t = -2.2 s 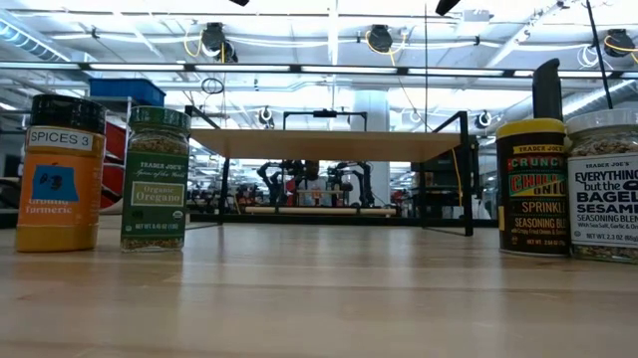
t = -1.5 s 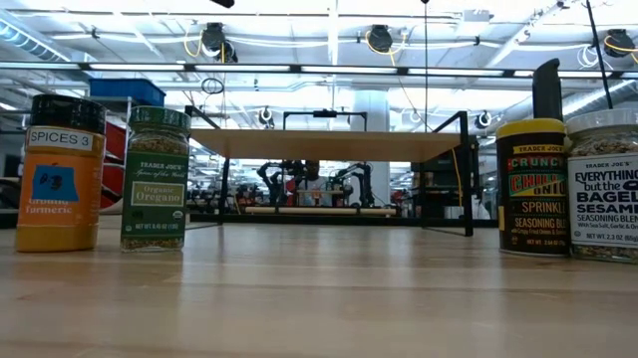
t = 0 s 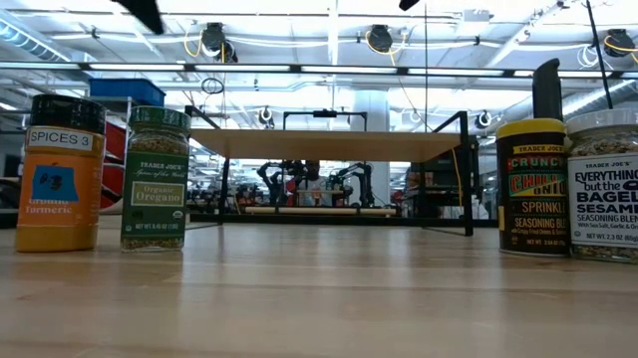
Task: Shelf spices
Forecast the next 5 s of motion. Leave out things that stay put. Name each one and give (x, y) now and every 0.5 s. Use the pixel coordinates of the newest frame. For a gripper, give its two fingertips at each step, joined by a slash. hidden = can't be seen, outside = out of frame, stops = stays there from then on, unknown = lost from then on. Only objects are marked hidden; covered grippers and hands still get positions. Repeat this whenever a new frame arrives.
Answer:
robot's left gripper: (163, 34)/outside (98, 1)/outside (67, 34)/outside (61, 44)/outside (58, 55)/outside (81, 73)/(51, 42) (98, 109)/(63, 87) (93, 129)/(54, 110) (96, 140)/(58, 124) (103, 145)/(70, 133) (96, 146)/(71, 135)
robot's right gripper: outside/(404, 10) (402, 23)/(394, 26) (401, 24)/(393, 29) (393, 18)/(386, 24) stops

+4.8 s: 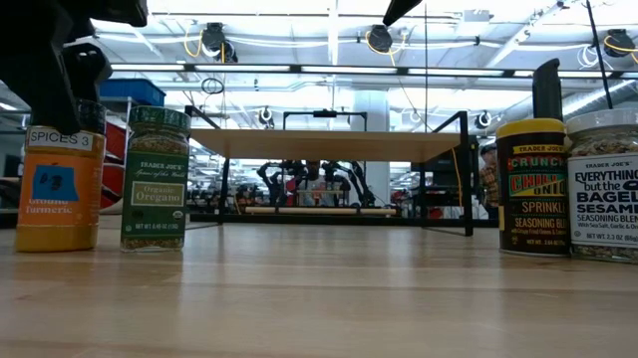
orange turmeric jar with black lid: (61, 174) (59, 174) (60, 174) (62, 174) (74, 127) (87, 80) (119, 48) (166, 28) (212, 7) (234, 24) (244, 48)
robot's left gripper: (98, 145)/(71, 136) (94, 147)/(70, 137) (85, 157)/(57, 151) (83, 156)/(59, 152) (89, 139)/(63, 129) (90, 91)/(61, 77) (158, 4)/outside outside outside (239, 14)/(230, 6) (250, 39)/(242, 29)
robot's right gripper: (394, 18)/(387, 25) (394, 18)/(387, 25) (394, 17)/(387, 25) (394, 18)/(387, 25) (394, 18)/(387, 25) (399, 21)/(392, 28) (411, 29)/(402, 35) (412, 28)/(402, 34) (411, 28)/(402, 34) (401, 22)/(392, 28) (387, 24)/(375, 24)

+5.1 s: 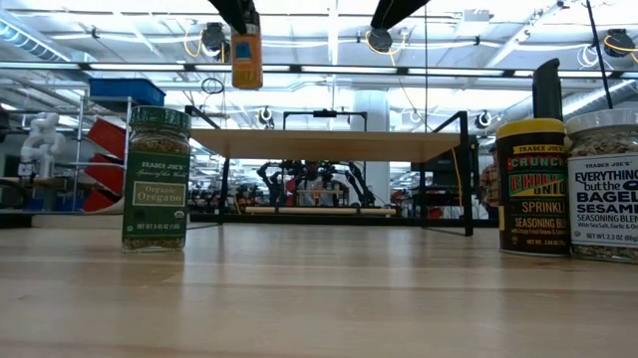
orange turmeric jar with black lid: (246, 53) (249, 70) (252, 87) (254, 101) (254, 106) stops
robot's left gripper: (251, 42)/(244, 32) (254, 46)/(247, 36) (256, 81)/(252, 75) (259, 93)/(254, 88) (256, 100)/(253, 94) (256, 100)/(252, 94) (261, 79)/(257, 76) (252, 23)/(246, 21) outside outside outside
robot's right gripper: (386, 27)/(375, 27) (384, 31)/(376, 32) (383, 30)/(375, 31) (386, 32)/(378, 33) (395, 38)/(387, 39) (396, 35)/(387, 39) (399, 35)/(388, 40) (457, 17)/(428, 41) outside/(493, 44) (558, 81)/(506, 119) (555, 133)/(512, 158)

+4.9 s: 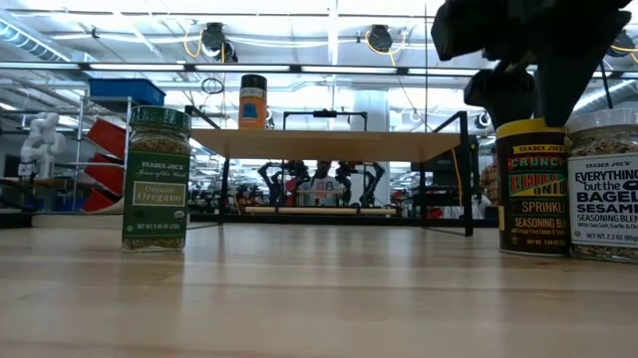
chili onion can with yellow lid: (533, 187) (533, 187) (523, 173) (513, 159) (476, 121) (431, 77) (387, 34) (379, 73) (383, 99) (384, 105) (384, 108)
robot's right gripper: (554, 128)/(512, 154) (559, 154)/(516, 174) (543, 158)/(509, 174) (527, 146)/(505, 160) (488, 28)/(470, 59) outside outside/(383, 2) (387, 62)/(380, 69) (385, 90)/(378, 97) stops

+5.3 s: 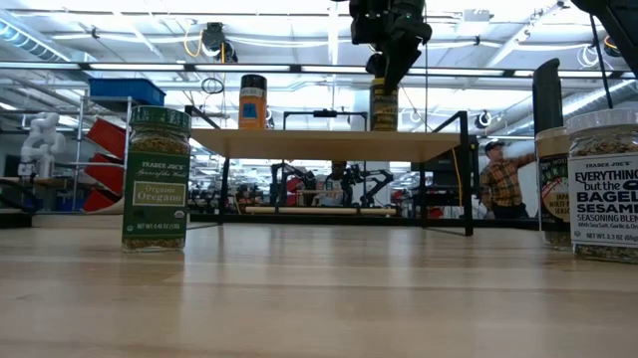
robot's left gripper: outside outside outside (228, 5)/outside (225, 27)/(207, 16) (220, 19)/(200, 4) (239, 2)/outside outside stops
robot's right gripper: (387, 94)/(379, 102) (391, 95)/(382, 103) (395, 98)/(387, 104) (395, 87)/(388, 93) (396, 35)/(390, 47) outside/(476, 12) (627, 47)/(575, 74) (626, 94)/(562, 113) (617, 127)/(548, 139) (606, 144)/(540, 154) (604, 163)/(549, 168)

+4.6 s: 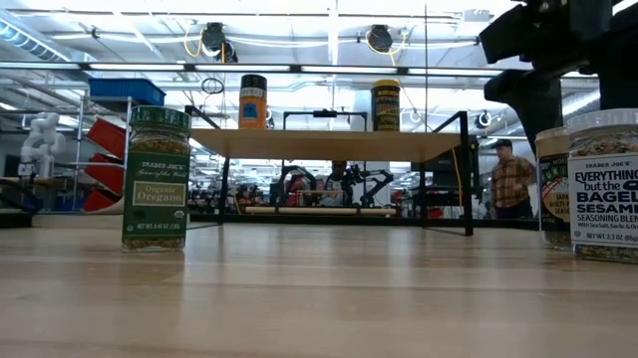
furikake jar with dark label: (566, 188) (570, 188) (563, 142) (526, 73) (463, 43) (442, 63) (430, 87) (424, 101) (423, 105) (420, 108) (417, 109)
robot's right gripper: (608, 146)/(542, 156) (602, 164)/(549, 169) (605, 144)/(557, 153) (549, 51)/(516, 67) (468, 12)/(451, 28) (452, 48)/(438, 55) (438, 74)/(421, 77) (433, 87)/(414, 90) (435, 88)/(416, 92) (432, 90)/(411, 92) (429, 90)/(408, 89)

